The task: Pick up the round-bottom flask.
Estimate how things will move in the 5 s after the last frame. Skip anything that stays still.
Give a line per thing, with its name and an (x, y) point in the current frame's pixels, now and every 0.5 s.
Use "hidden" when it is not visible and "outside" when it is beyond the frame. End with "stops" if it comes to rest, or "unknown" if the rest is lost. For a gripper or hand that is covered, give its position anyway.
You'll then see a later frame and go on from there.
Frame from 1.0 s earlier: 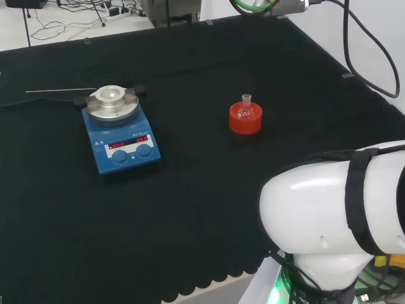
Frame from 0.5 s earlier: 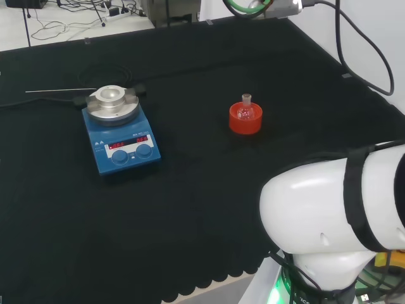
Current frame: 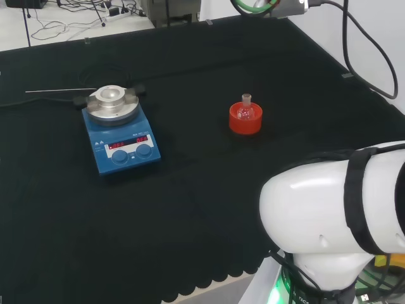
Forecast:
robot's hand: outside outside (235, 6) (241, 27) (245, 47) (254, 61) (250, 88) (250, 100) (253, 100) (246, 99) (245, 102)

